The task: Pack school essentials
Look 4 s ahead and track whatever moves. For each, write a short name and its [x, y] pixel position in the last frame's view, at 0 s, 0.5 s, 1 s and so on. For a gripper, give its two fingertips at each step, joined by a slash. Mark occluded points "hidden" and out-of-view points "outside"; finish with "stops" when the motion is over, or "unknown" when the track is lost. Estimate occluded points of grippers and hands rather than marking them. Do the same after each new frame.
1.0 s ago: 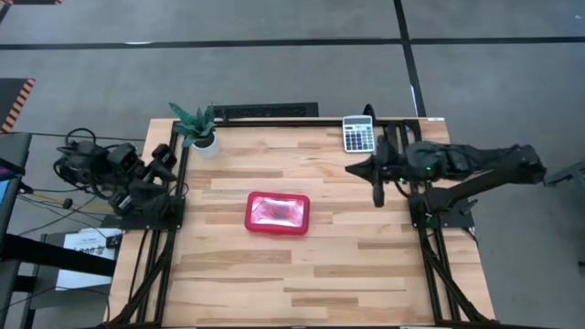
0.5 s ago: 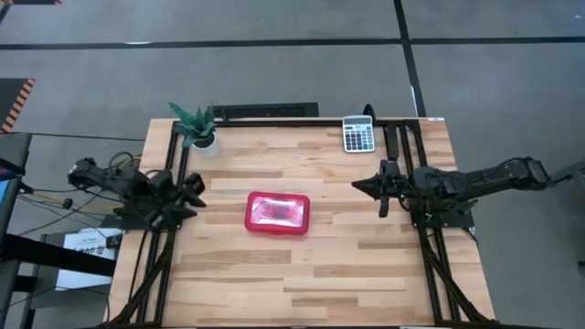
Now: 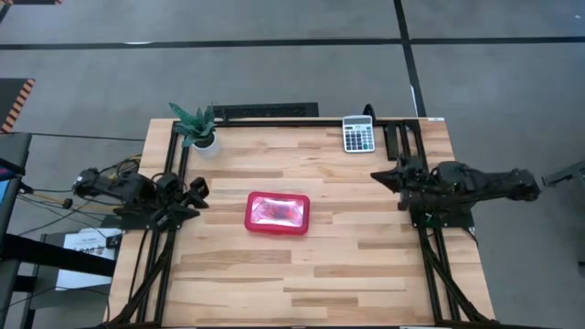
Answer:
robot's left gripper: [208, 206]/[201, 213] [216, 206]/[210, 213] [225, 207]/[221, 214] [222, 220]/[217, 227] [226, 213]/[222, 221] [228, 205]/[225, 213] stops

